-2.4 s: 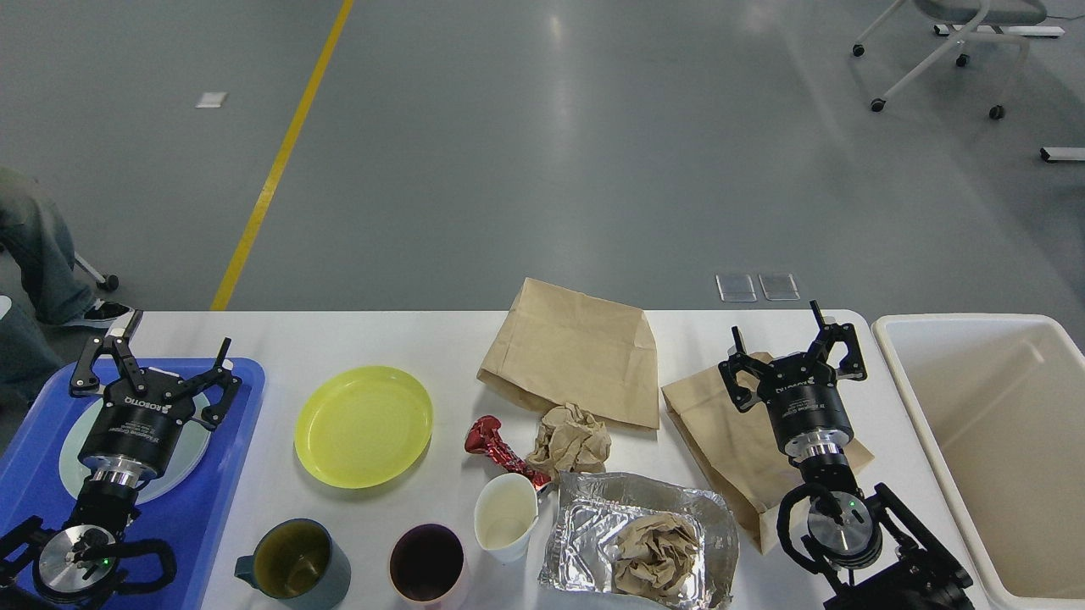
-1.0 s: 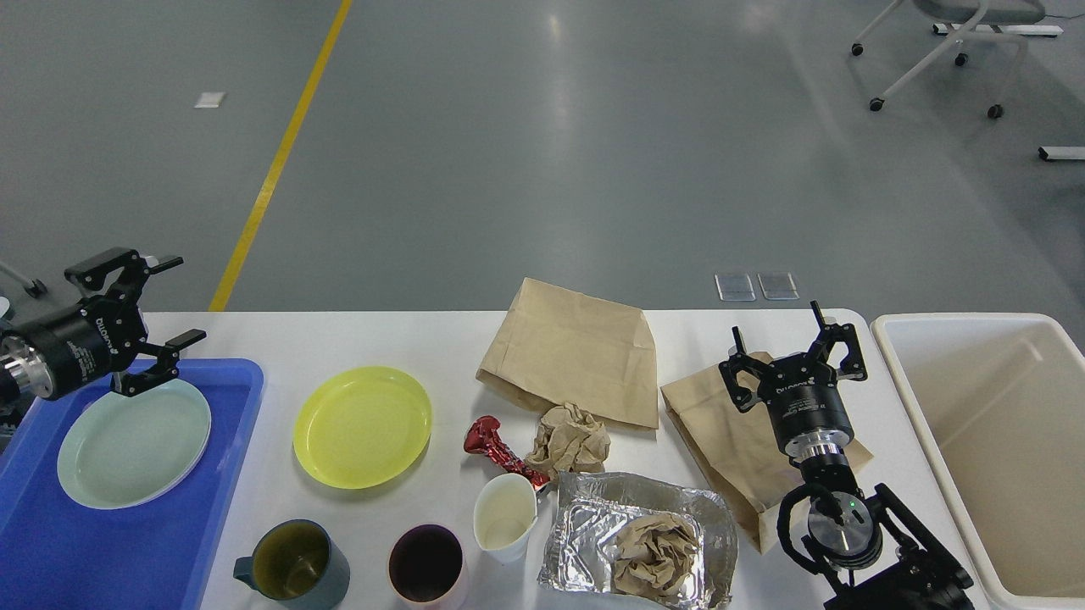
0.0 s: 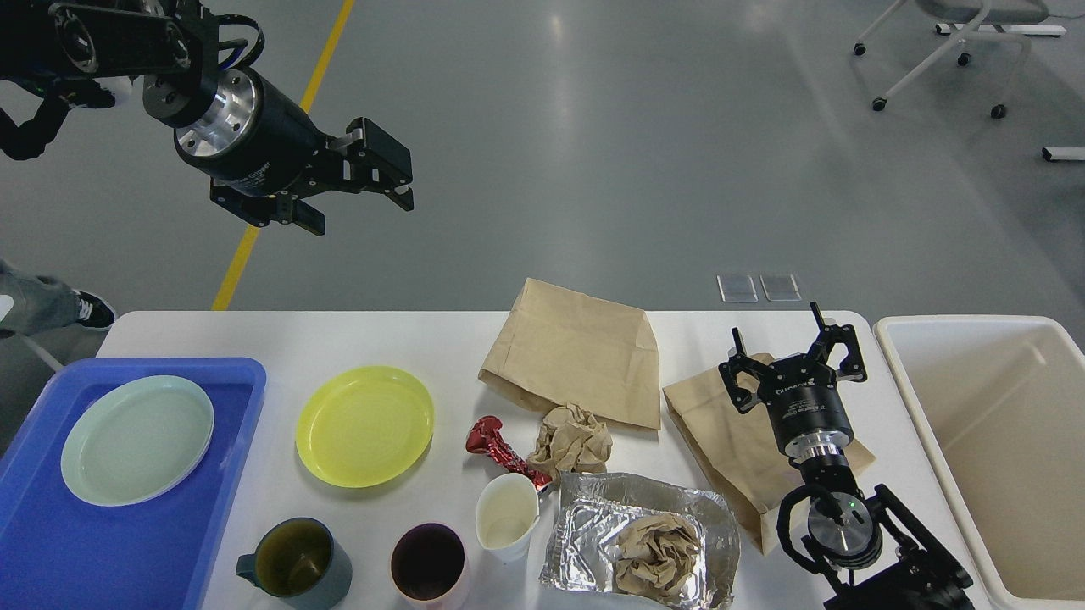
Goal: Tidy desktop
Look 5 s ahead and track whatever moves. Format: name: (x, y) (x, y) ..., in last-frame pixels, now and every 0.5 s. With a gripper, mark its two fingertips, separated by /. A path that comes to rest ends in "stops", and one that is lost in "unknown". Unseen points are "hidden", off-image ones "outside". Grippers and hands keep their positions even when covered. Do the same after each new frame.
pink mug: (429, 571) (429, 571) (429, 571) (429, 571) (429, 571) (429, 571) (429, 571) (420, 568) (413, 555) (357, 483) (279, 439)
robot's left gripper: (405, 200)/(323, 220) (341, 307)/(221, 308) (337, 341)/(223, 346) (375, 485)/(289, 473) (396, 536)/(329, 505) (407, 544)/(353, 517) (409, 547)/(380, 531) (392, 551)/(392, 551) (381, 534)/(381, 534) (334, 472)/(334, 472) (299, 374)/(299, 374)

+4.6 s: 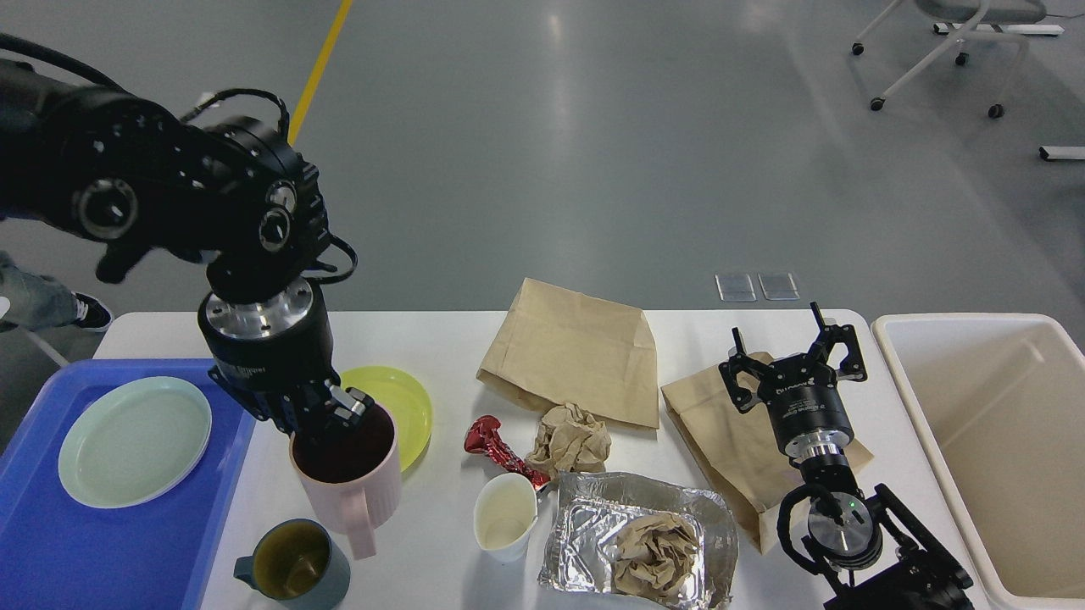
pink mug: (348, 471) (267, 433) (146, 430) (92, 477) (38, 523) (18, 552) (11, 565) stops
robot's left gripper: (322, 459)/(322, 459) (293, 376)/(293, 376) (106, 425)/(104, 425) (2, 501)/outside outside outside outside outside outside (30, 426)/outside (266, 305)/(154, 318)

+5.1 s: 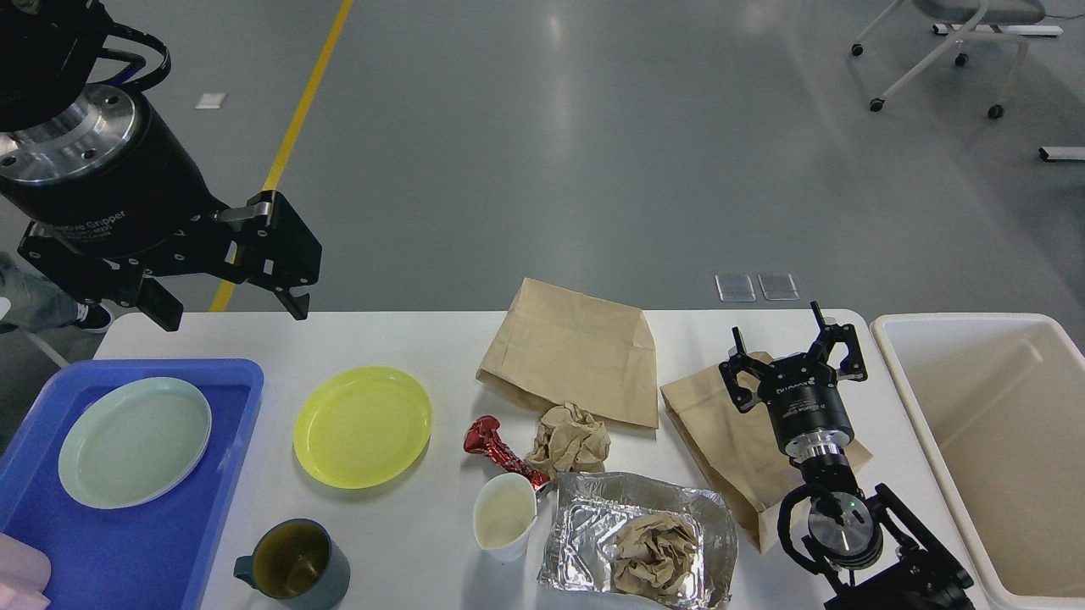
dark teal mug: (298, 564) (298, 564) (298, 564) (298, 564) (300, 566) (301, 568) (282, 555) (233, 503) (178, 514) (124, 534) (90, 558)
robot's left gripper: (298, 300)/(184, 309) (375, 319)/(266, 324) (372, 435)/(288, 440) (356, 528)/(282, 538) (366, 550)/(325, 557) (339, 565)/(336, 565) (324, 554)/(324, 554) (280, 494)/(280, 494) (237, 425)/(237, 425) (117, 485)/(117, 485) (127, 547)/(126, 547)

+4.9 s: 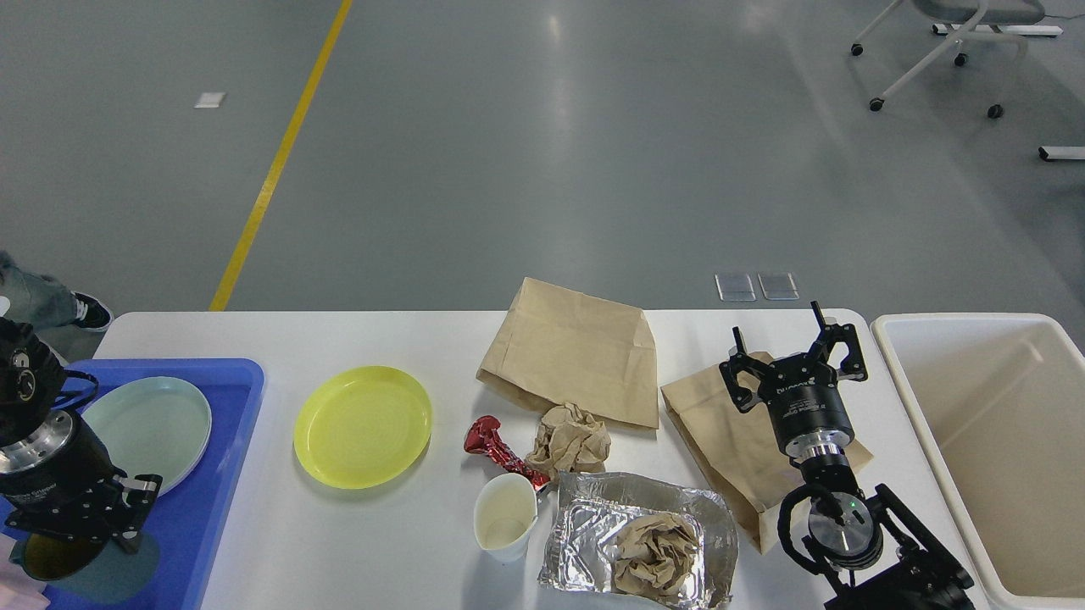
dark teal mug: (90, 557) (98, 561) (118, 551) stops
robot's left gripper: (126, 543)/(126, 543) (132, 555)/(131, 555) (175, 547)/(104, 557) (180, 542)/(100, 557) (136, 482)/(44, 500) (209, 343)/(101, 358) (309, 265)/(191, 279) (338, 263)/(221, 275) (338, 344)/(246, 357) (337, 397)/(265, 424) (317, 419)/(261, 463)

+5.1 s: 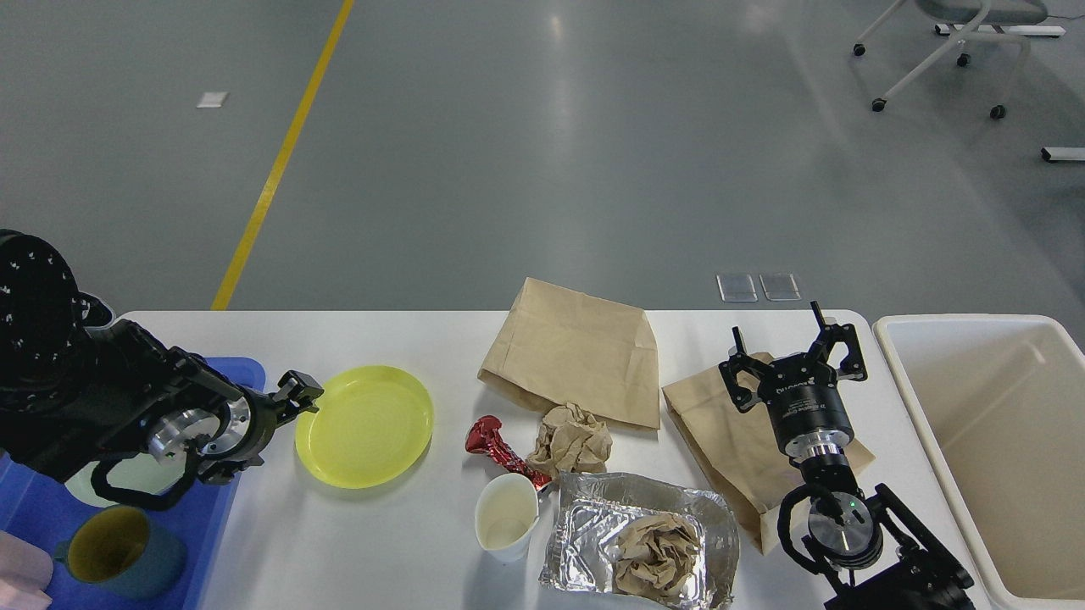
yellow plate: (363, 427) (363, 427) (363, 427) (363, 427) (363, 427) (363, 427) (370, 430) (377, 433) (374, 411) (358, 360) (257, 386)
robot's left gripper: (304, 412)/(252, 459) (321, 443)/(277, 495) (339, 458)/(303, 496) (331, 463)/(311, 486) (333, 470)/(318, 492) (333, 476)/(323, 492) (332, 485)/(328, 491) (332, 493)/(332, 493) (309, 471)/(309, 471) (284, 397)/(284, 397) (224, 370)/(224, 370)

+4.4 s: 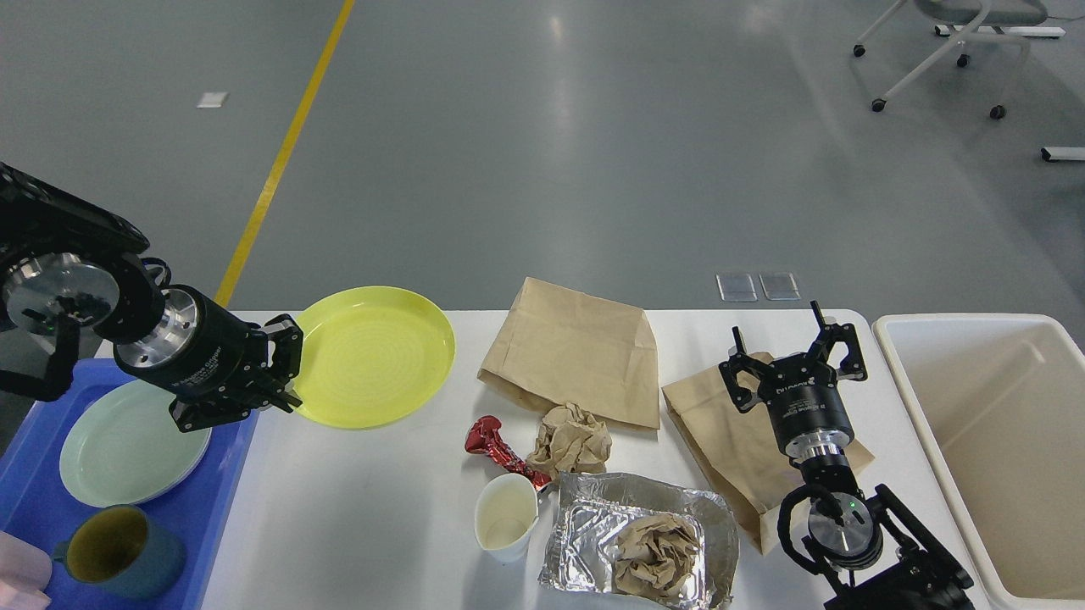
yellow plate: (370, 358) (269, 383) (168, 408) (98, 428) (120, 430) stops
robot's left gripper: (285, 404)/(285, 404) (243, 369)/(243, 369) (65, 413)/(65, 413) (19, 486)/(19, 486) (52, 486)/(52, 486) (53, 440)/outside (55, 371)/(3, 433) (90, 196)/(49, 261) (145, 66)/(173, 148) (148, 161)/(224, 202) (187, 217)/(260, 243)

